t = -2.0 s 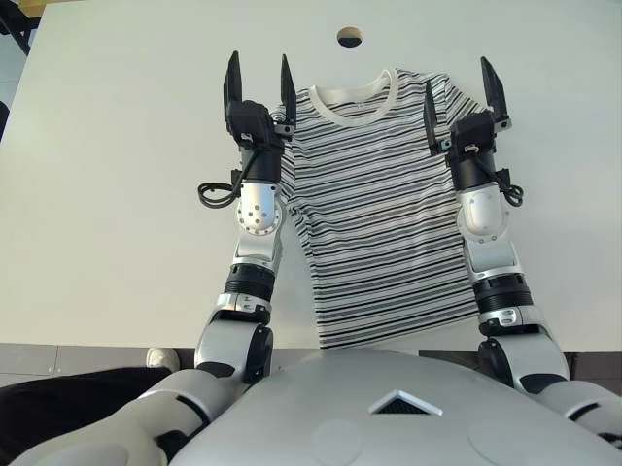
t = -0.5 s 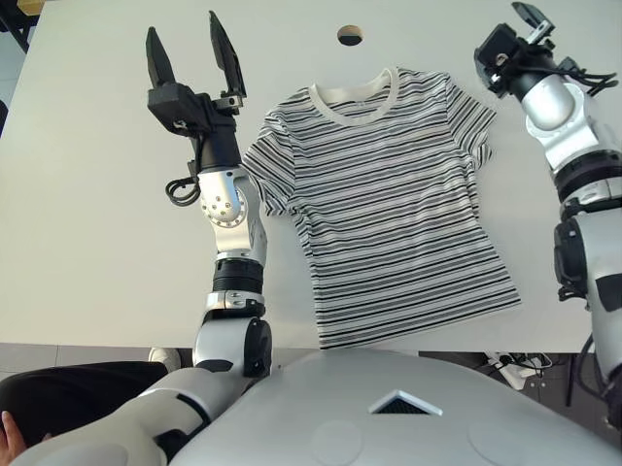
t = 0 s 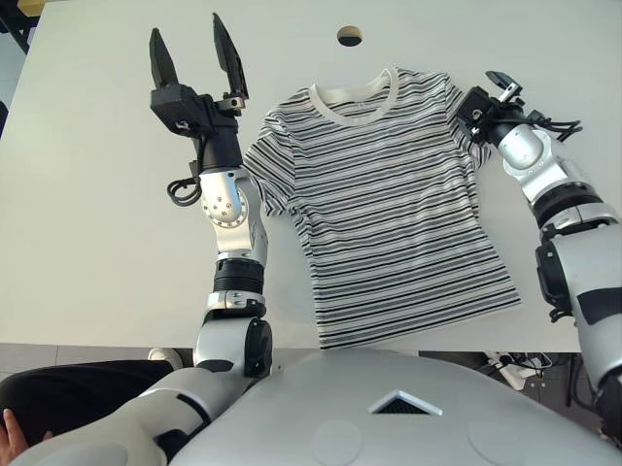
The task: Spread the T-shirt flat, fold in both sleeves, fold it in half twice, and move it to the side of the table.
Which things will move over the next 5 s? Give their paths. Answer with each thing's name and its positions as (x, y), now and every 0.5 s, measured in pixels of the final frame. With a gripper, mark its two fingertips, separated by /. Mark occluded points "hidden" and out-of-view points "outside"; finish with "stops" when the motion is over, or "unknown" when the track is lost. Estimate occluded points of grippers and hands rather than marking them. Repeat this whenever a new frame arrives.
black and white striped T-shirt: (385, 204) (412, 195) (417, 193) (417, 193) (417, 196) (417, 201) stops
left gripper: (155, 27)/(215, 13) (155, 26)/(216, 13) (147, 19)/(214, 15) (156, 7)/(226, 12) (147, 5)/(218, 21) (134, 6)/(204, 34) (140, 23)/(201, 60) (223, 94)/(238, 126) (280, 120)/(276, 146) (308, 123)/(299, 146) (307, 127)/(302, 138)
right gripper: (468, 109)/(486, 72) (522, 114)/(541, 87) (543, 23)/(606, 18) (494, 117)/(537, 74) (487, 107)/(539, 64) (495, 59)/(569, 28) (506, 16)/(594, 0) (521, 0)/(601, 0) (507, 0)/(588, 0) stops

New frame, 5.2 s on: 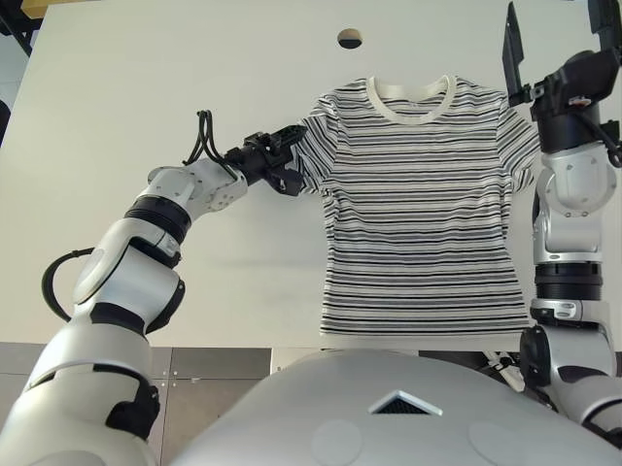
left gripper: (307, 128)/(303, 135) (303, 120)/(301, 126) (326, 115)/(324, 121) (353, 116)/(351, 123) (371, 92)/(372, 110) (356, 44)/(366, 78) (331, 36)/(347, 70) (325, 35)/(341, 70) (324, 38)/(341, 73) stops
right gripper: (511, 1)/(591, 0) (511, 5)/(592, 0) (504, 14)/(582, 0) (508, 18)/(584, 0) (557, 68)/(603, 43) (597, 148)/(606, 112) (555, 152)/(574, 114) (540, 143)/(560, 104) (534, 143)/(549, 110) (532, 140)/(539, 121) (536, 129)/(540, 121)

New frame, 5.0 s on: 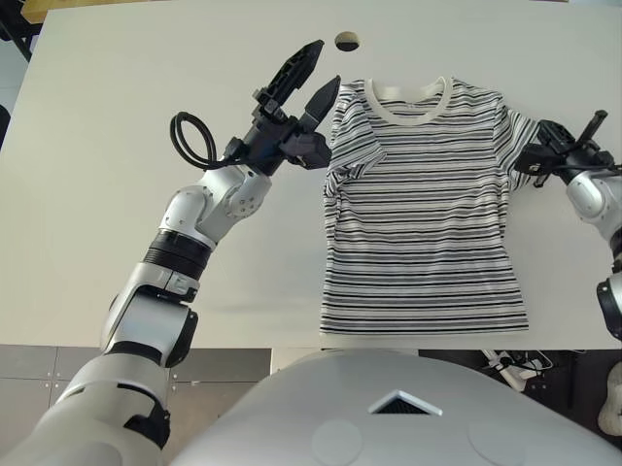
left gripper: (323, 40)/(339, 75) (313, 39)/(330, 74) (308, 47)/(326, 80) (304, 57)/(322, 88) (304, 66)/(322, 97) (307, 70)/(325, 101) (311, 70)/(328, 101) (313, 70)/(329, 101) (314, 71)/(330, 102) (313, 72)/(329, 104) (317, 78)/(333, 109)
right gripper: (536, 129)/(540, 121) (532, 119)/(535, 112) (521, 106)/(524, 96) (548, 116)/(561, 96) (556, 144)/(573, 114) (541, 152)/(556, 121) (533, 146)/(544, 117) (534, 138)/(541, 122) (535, 124)/(539, 116) (535, 102)/(539, 95) (501, 104)/(504, 96)

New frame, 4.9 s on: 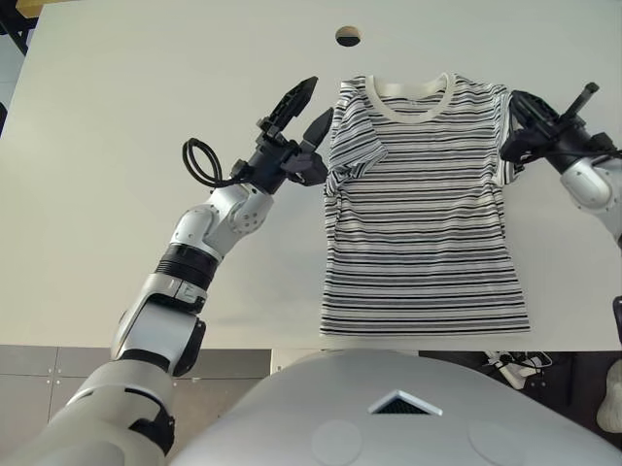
left gripper: (317, 77)/(332, 108) (318, 83)/(333, 113) (320, 86)/(335, 116) (306, 90)/(329, 120) (284, 133)/(304, 162) (249, 234)/(251, 262) (327, 268)/(316, 295) (351, 279)/(340, 303) (343, 284)/(334, 309) (338, 290)/(331, 308) (335, 298)/(331, 304)
right gripper: (510, 99)/(513, 91) (466, 125)/(468, 117) (505, 93)/(507, 84) (533, 100)/(547, 84) (546, 150)/(562, 126) (535, 263)/(539, 231) (499, 281)/(492, 250) (533, 245)/(537, 210) (520, 281)/(518, 248) (504, 291)/(500, 270) (491, 290)/(487, 283)

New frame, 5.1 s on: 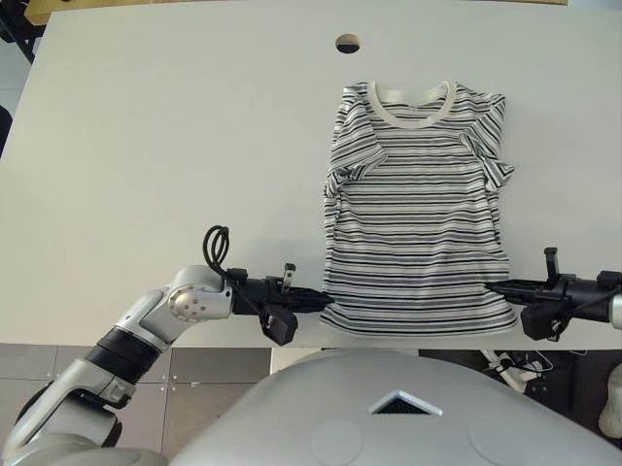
black and white striped T-shirt: (418, 211) (424, 164) (436, 135) (428, 130) (433, 128) (437, 125) (441, 124) (448, 123) (463, 119) (465, 116) (460, 118)
left gripper: (334, 299)/(331, 303) (332, 163)/(332, 168) (344, 98)/(346, 104) (325, 79)/(332, 87) (316, 74)/(337, 87) (307, 68)/(343, 87) (302, 75)/(348, 98) (306, 96)/(356, 120) (330, 101)/(377, 131) (378, 83)/(412, 133) (442, 24)/(432, 97)
right gripper: (489, 289)/(485, 285) (511, 188)/(510, 181) (541, 85)/(544, 77) (508, 86)/(513, 79) (505, 77)/(511, 69) (501, 68)/(509, 58) (505, 68)/(514, 58) (519, 80)/(531, 70) (538, 75)/(560, 64) (606, 42)/(619, 31) (582, 29)/(596, 8)

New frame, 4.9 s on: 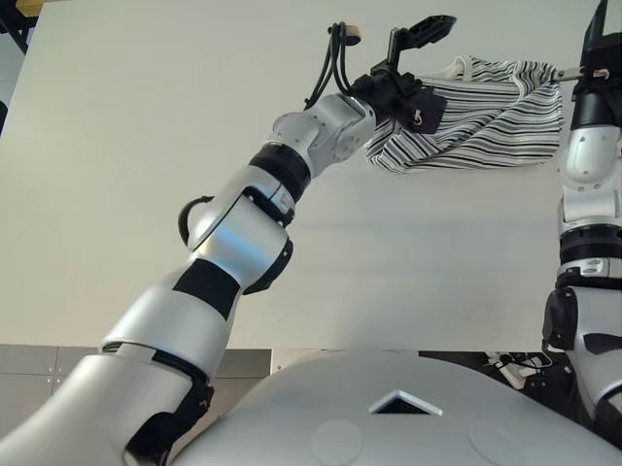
black and white striped T-shirt: (465, 116) (440, 127) (416, 139) (392, 150) (392, 150) (369, 151) (362, 162) (372, 169) (370, 174) (372, 170) (375, 167)
left gripper: (456, 18)/(441, 92) (388, 46)/(396, 115) (321, 74)/(351, 137) (254, 102)/(305, 159) (374, 100)/(368, 158) (370, 101)/(354, 156) (360, 117)/(347, 169) (360, 127)/(348, 178) (283, 133)/(280, 182) (327, 130)/(320, 181) (371, 128)/(359, 181)
right gripper: (591, 21)/(605, 0) (545, 58)/(558, 38) (499, 94)/(511, 76) (453, 130)/(464, 114) (420, 153)/(423, 137) (419, 161)/(423, 147) (432, 147)/(438, 131) (421, 154)/(423, 140) (427, 163)/(428, 149) (424, 162)/(425, 148) (421, 160)/(423, 147)

